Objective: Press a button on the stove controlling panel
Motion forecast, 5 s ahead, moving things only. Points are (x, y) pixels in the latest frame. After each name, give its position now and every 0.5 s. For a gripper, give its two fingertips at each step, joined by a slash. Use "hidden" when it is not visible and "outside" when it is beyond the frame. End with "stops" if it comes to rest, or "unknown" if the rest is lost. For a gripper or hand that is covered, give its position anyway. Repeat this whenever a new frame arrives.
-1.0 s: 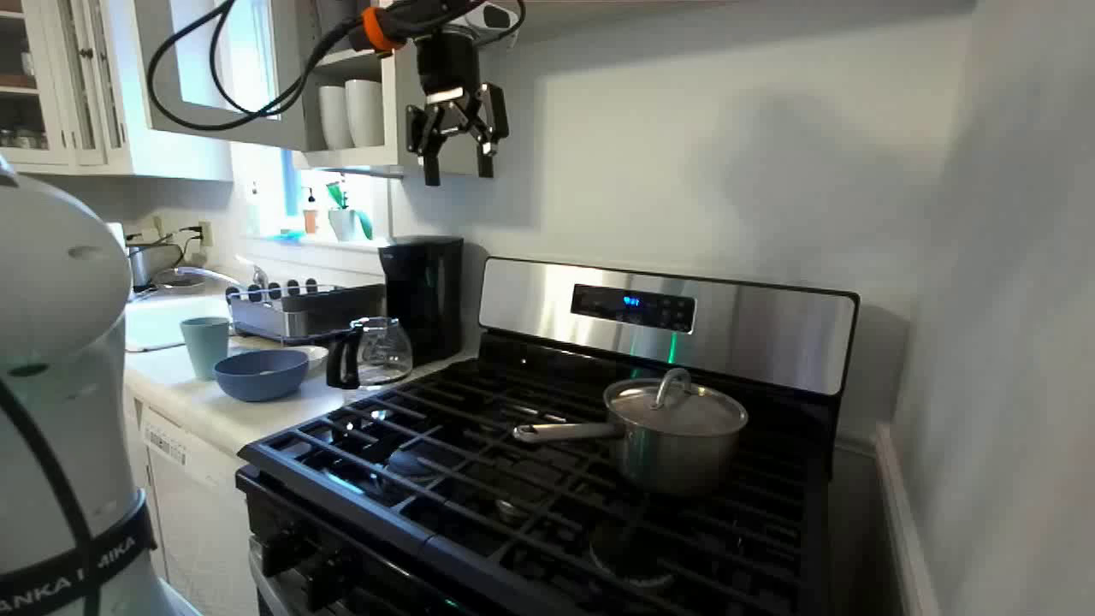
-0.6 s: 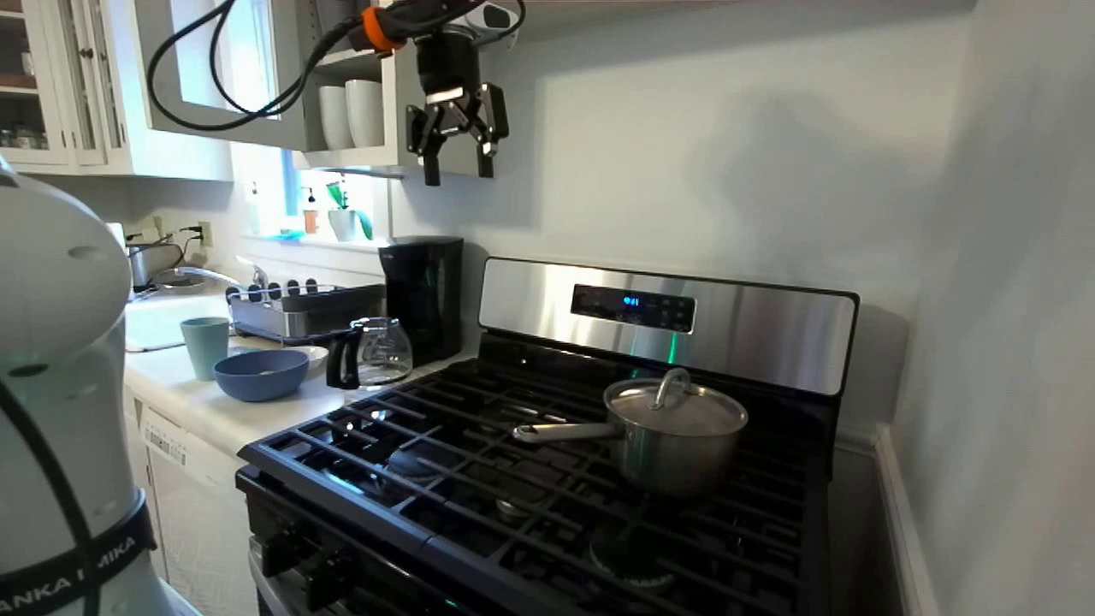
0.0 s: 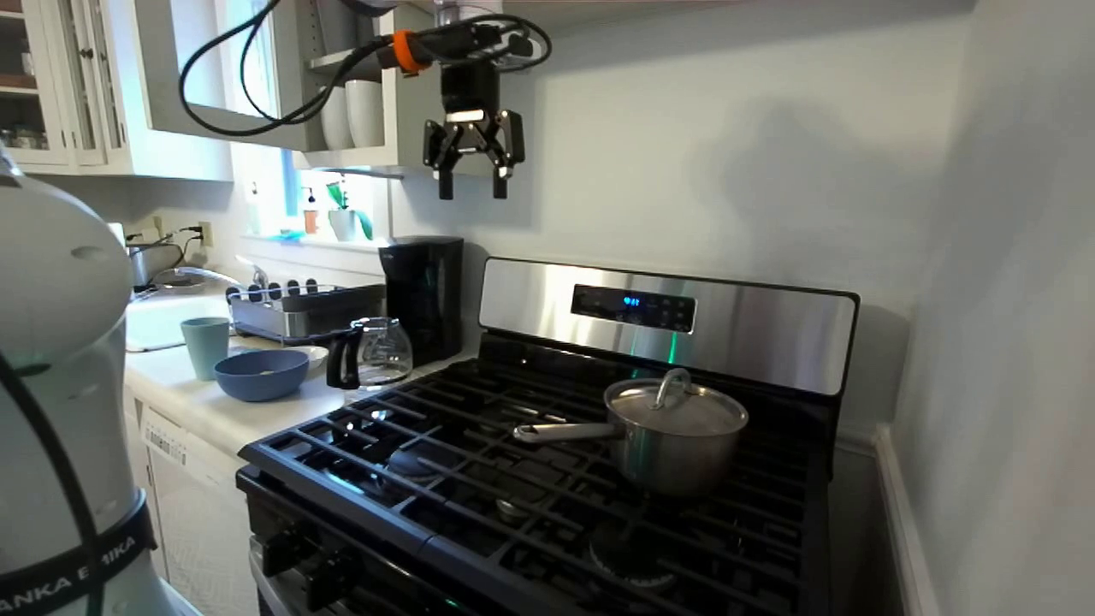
gripper: (501, 197)/(451, 200) (572, 257)/(529, 240) (603, 283)/(572, 255) (604, 285)/(574, 258) (607, 307)/(584, 283) (613, 315)/(607, 306) (624, 317)/(624, 317) (626, 321)/(625, 321) stops

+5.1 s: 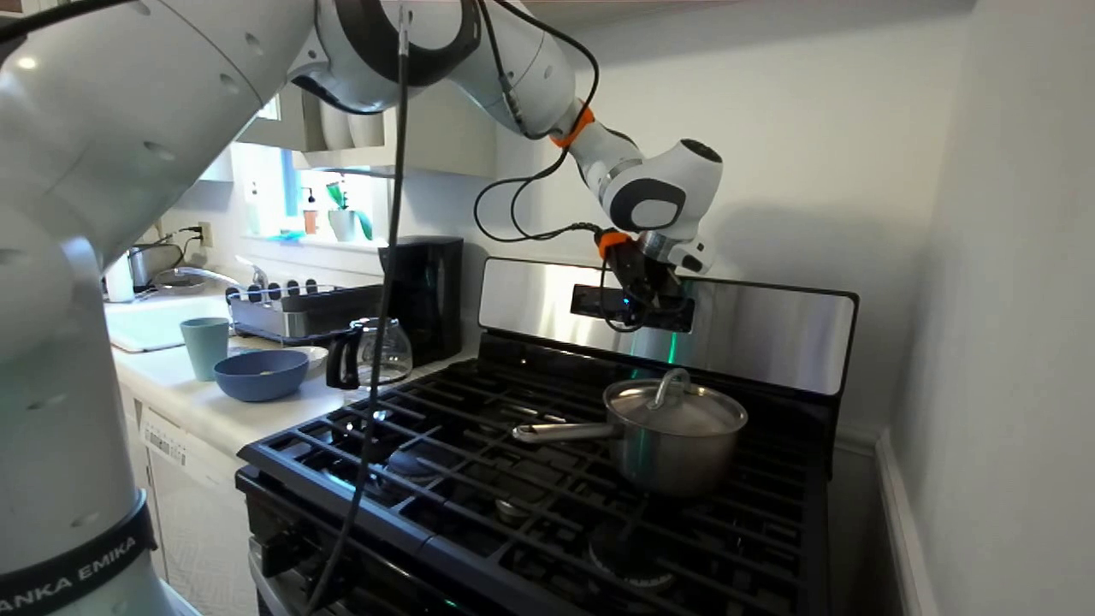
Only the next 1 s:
gripper: (628, 326)/(628, 326) (626, 309)/(626, 309) (640, 254)/(621, 249)

